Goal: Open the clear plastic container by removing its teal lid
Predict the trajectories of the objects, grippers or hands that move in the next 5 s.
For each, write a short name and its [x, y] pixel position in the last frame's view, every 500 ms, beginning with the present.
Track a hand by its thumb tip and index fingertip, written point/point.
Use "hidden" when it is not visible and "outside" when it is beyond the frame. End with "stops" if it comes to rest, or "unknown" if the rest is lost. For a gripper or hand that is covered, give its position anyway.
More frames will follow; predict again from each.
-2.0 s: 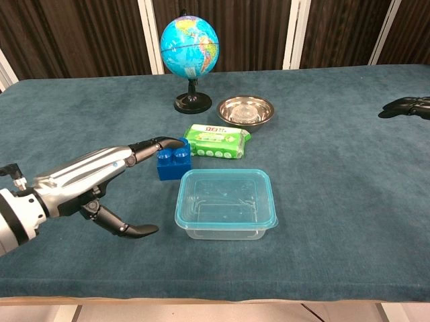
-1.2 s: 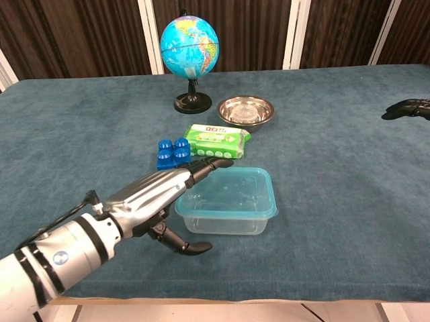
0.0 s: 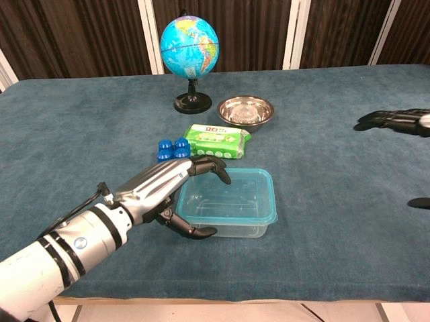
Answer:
teal plastic lid: [227, 196] [226, 201] [224, 203] [223, 203] [220, 203] [219, 203] stops
clear plastic container: [226, 205] [226, 209] [224, 213] [222, 213] [220, 213] [219, 213] stops
left robot hand: [216, 231]/[230, 183] [216, 236]/[229, 188] [213, 239]/[227, 191] [211, 239]/[226, 191] [209, 238]/[224, 191] [207, 238]/[222, 191] [207, 239]/[221, 192] [205, 239]/[220, 191] [205, 239]/[220, 192] [204, 240]/[219, 194] [204, 240]/[218, 196]
right robot hand: [408, 203]/[355, 128] [322, 233]/[282, 184] [283, 233]/[262, 204] [268, 237]/[252, 213] [262, 237]/[248, 215] [260, 234]/[249, 213] [258, 234]/[249, 214] [255, 234]/[247, 215] [254, 232]/[248, 213] [256, 232]/[251, 212] [258, 232]/[253, 213]

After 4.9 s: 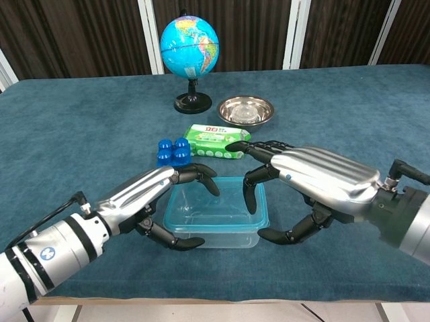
teal plastic lid: [216, 204] [216, 205] [214, 204] [212, 203] [209, 204] [205, 203] [202, 203] [200, 203] [198, 200] [198, 201] [204, 185]
clear plastic container: [216, 215] [216, 216] [214, 215] [212, 215] [209, 215] [205, 215] [202, 215] [201, 216] [201, 219] [200, 220] [201, 214]
left robot hand: [204, 240]/[218, 195] [204, 241]/[217, 197] [201, 240]/[215, 197] [199, 240]/[212, 197] [197, 241]/[209, 198] [193, 241]/[207, 193] [191, 241]/[206, 190] [189, 243]/[204, 193] [188, 248]/[205, 193] [187, 249]/[205, 190] [177, 232]/[193, 154]
right robot hand: [258, 232]/[253, 213] [259, 232]/[254, 213] [260, 228]/[255, 210] [258, 224]/[254, 206] [255, 221]/[250, 203] [248, 220]/[243, 202] [243, 215]/[239, 196] [239, 207]/[235, 188] [232, 198]/[229, 187] [230, 205]/[229, 196] [236, 202]/[240, 192]

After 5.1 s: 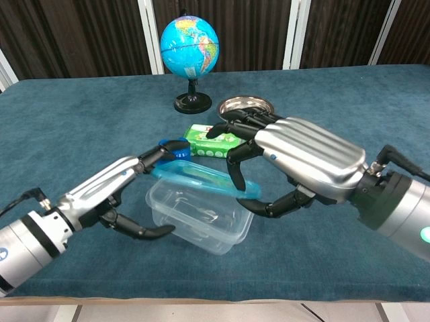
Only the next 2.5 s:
teal plastic lid: [206, 179] [249, 158] [343, 117] [341, 187] [337, 198] [337, 198]
clear plastic container: [201, 212] [210, 219] stops
left robot hand: [175, 227]/[189, 144] [135, 197]/[145, 124] [70, 174]/[77, 105] [67, 191]/[83, 122] [35, 192]/[60, 119] outside
right robot hand: [237, 199]/[243, 190] [272, 156]/[276, 145] [364, 115]/[370, 104] [374, 210]/[322, 134] [429, 205]/[386, 127] outside

